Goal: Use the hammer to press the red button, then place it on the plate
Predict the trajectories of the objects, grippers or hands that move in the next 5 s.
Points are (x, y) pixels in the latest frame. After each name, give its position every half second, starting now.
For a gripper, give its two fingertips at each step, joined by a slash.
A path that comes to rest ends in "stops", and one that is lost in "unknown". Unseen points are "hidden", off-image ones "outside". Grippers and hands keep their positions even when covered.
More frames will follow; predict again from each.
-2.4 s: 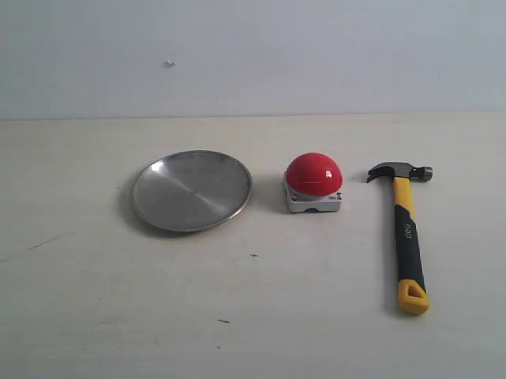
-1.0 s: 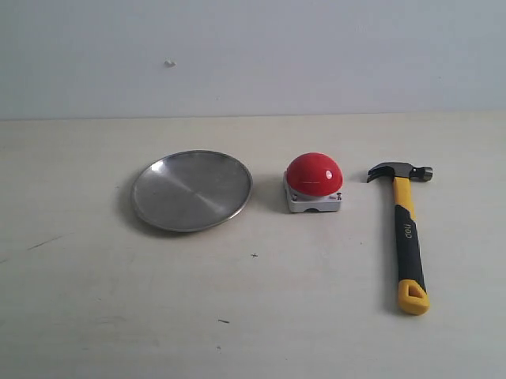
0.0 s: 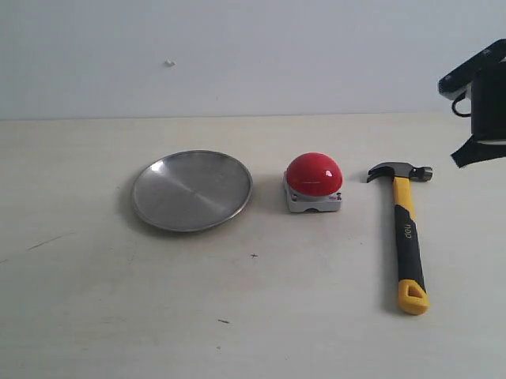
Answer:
yellow and black claw hammer: (407, 232) (407, 232) (407, 232) (407, 232) (408, 232) (409, 232) (410, 232) (415, 227) (425, 203) (434, 158) (435, 117)
robot's left gripper: outside outside outside outside outside outside outside outside outside outside (22, 134)/(23, 115)
robot's right gripper: outside (375, 169)/(376, 169) (404, 170)/(443, 175) (386, 185)/(423, 189) (389, 204)/(425, 208) (386, 199)/(422, 205) (390, 205)/(414, 209) (391, 204)/(412, 206) (394, 187)/(415, 189) (400, 162)/(421, 162) (401, 112)/(422, 112)

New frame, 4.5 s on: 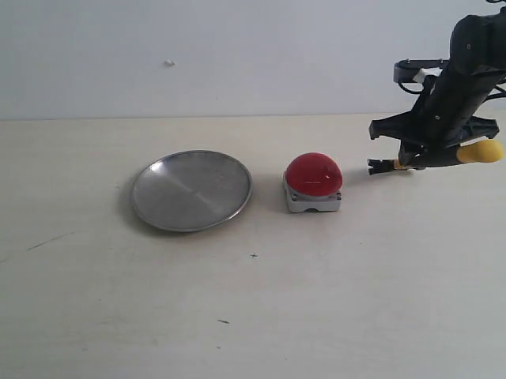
yellow and black claw hammer: (434, 158) (435, 117) (421, 114) (413, 114) (412, 113) (407, 112) (399, 112) (395, 112) (395, 111) (394, 113) (395, 117)
robot's left gripper: outside (22, 134)/(23, 115) (254, 146)/(266, 117) (373, 127)/(396, 89) (404, 142)/(426, 104) (427, 143)/(455, 105) (435, 155)/(461, 119) (427, 150)/(452, 114) (433, 138)/(451, 112) (431, 142)/(445, 125) (429, 147)/(443, 131)
robot's right gripper: (400, 162)/(421, 162) (401, 112)/(422, 112) (379, 74)/(400, 75) (378, 79)/(399, 81) (379, 78)/(399, 80) (379, 77)/(400, 79) (361, 79)/(382, 80) (361, 79)/(381, 79) (361, 78)/(382, 78) (361, 79)/(382, 78) (357, 79)/(387, 77)

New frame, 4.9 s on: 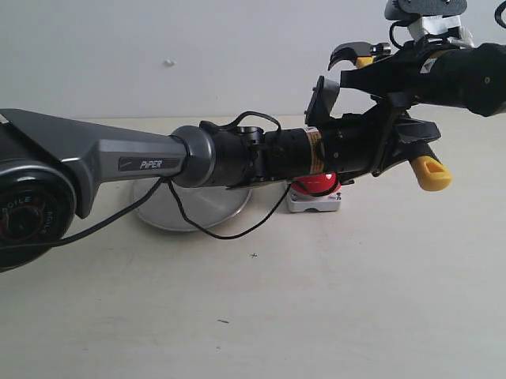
yellow and black claw hammer: (393, 114) (403, 126) (423, 127) (265, 128) (264, 168) (257, 181) (262, 159) (274, 157) (257, 139) (213, 103) (189, 130)
robot's left gripper: (430, 145)/(444, 128) (428, 167)/(444, 154) (388, 167)/(406, 166) (250, 166)/(267, 167) (227, 211)/(247, 218) (229, 206)/(249, 214) (235, 203)/(255, 210) (250, 210)/(270, 217) (239, 173)/(260, 178) (211, 145)/(228, 146) (157, 182)/(164, 176)
robot's right gripper: (361, 80)/(383, 79) (371, 7)/(421, 6) outside outside outside outside outside stops

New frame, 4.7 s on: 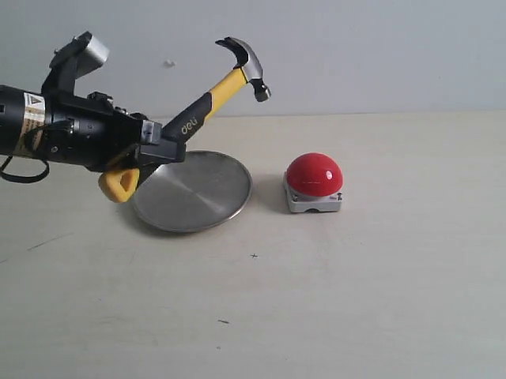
yellow and black claw hammer: (192, 118) (187, 139) (182, 160) (176, 167) (178, 166) (203, 179) (209, 182) stops
robot's left gripper: (176, 153)/(190, 152) (144, 190)/(150, 181) (151, 198)/(155, 186) (171, 195)/(177, 182) (172, 193)/(178, 179) (173, 205)/(184, 180) (164, 183)/(165, 179) (76, 150)/(76, 150) outside outside outside

